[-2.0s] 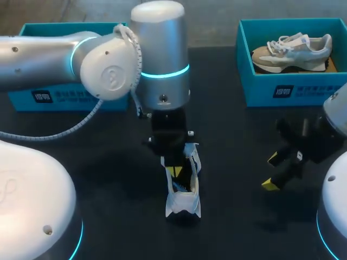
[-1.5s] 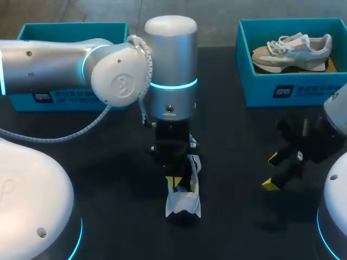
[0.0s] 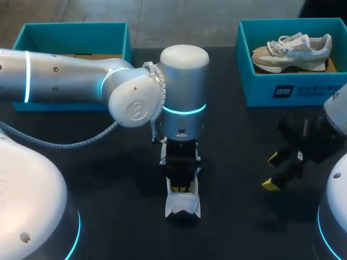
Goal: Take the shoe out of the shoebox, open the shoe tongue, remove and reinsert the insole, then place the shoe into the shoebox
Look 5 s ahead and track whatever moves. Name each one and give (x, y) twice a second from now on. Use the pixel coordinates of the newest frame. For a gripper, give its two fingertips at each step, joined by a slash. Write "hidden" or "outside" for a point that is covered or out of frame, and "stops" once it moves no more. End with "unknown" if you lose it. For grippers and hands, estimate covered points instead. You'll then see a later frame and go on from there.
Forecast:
robot's left gripper: (179, 193)/(179, 193) (183, 186)/(183, 186) (178, 196)/(178, 196) (186, 201)/(185, 201) (183, 188)/(182, 188) (180, 196)/(180, 196) (180, 195)/(180, 195) (184, 185)/(183, 185) (184, 179)/(180, 179) (185, 175)/(181, 175) (194, 173)/(174, 173)

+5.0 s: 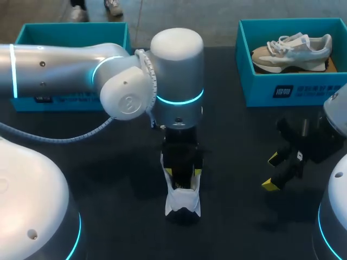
robot's left gripper: (194, 173)/(174, 173) (193, 165)/(167, 165) (195, 155)/(168, 156) (191, 139)/(164, 141) (184, 131)/(170, 133) (182, 116)/(169, 118) (180, 127)/(174, 128) (182, 144)/(177, 145) (181, 155)/(176, 155) (183, 146)/(179, 147) (186, 160)/(181, 161)

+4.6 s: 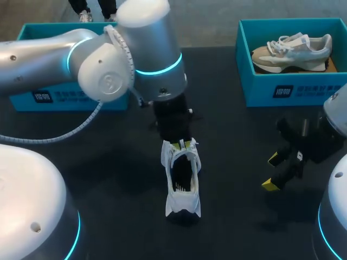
robot's left gripper: (185, 146)/(180, 147) (184, 163)/(179, 163) (183, 155)/(178, 155) (189, 165)/(185, 165) (187, 156)/(182, 156) (182, 156)/(164, 163) (188, 164)/(156, 179) (188, 171)/(160, 190) (184, 179)/(170, 206) (178, 180)/(175, 209) (179, 182)/(178, 210)

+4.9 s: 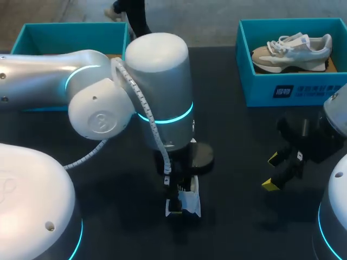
white sneaker with black logo: (182, 174) (182, 174) (182, 174) (182, 174) (182, 174) (182, 169) (179, 154) (166, 125) (149, 98) (132, 75) (115, 53)
robot's left gripper: (179, 183)/(177, 211) (186, 187)/(186, 213) (189, 198)/(191, 219) (185, 201)/(186, 219) (183, 204)/(184, 217) (186, 208)/(186, 212) (181, 194)/(181, 198) (164, 166)/(163, 170) (135, 121)/(134, 125) (117, 99)/(116, 102) (110, 87)/(109, 91)

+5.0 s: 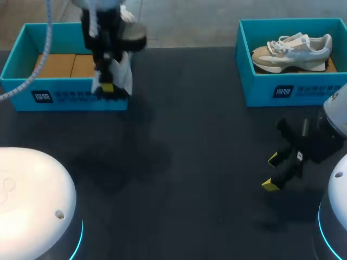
white sneaker with black logo: (115, 53) (70, 18) (36, 8) (32, 6) (30, 4) (26, 2) (30, 2) (37, 5) (44, 14) (49, 20) (52, 26)
robot's left gripper: (110, 87)/(109, 91) (65, 50)/(64, 53) (23, 37)/(22, 39) (10, 31)/(8, 34) (9, 31)/(7, 33) (8, 29)/(6, 31) (11, 24)/(9, 26) (5, 24)/(2, 26) (3, 28)/outside (1, 29)/outside (1, 25)/outside

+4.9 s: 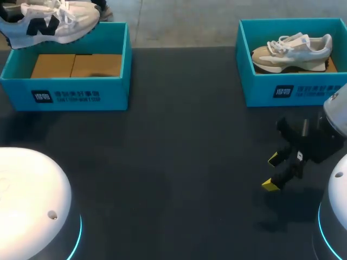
white sneaker with black logo: (51, 23) (54, 36) (63, 45) (70, 55) (72, 61) (71, 66) (70, 72) (71, 73) (72, 75) stops
robot's left gripper: (1, 26)/outside (7, 37)/(3, 36) (17, 43)/(13, 42) (25, 51)/(21, 51) (30, 59)/(26, 58) (26, 65)/(23, 64) (26, 72)/(22, 71) (27, 75)/(23, 74) (31, 77)/(27, 76) (32, 78)/(28, 77) (39, 77)/(23, 74)

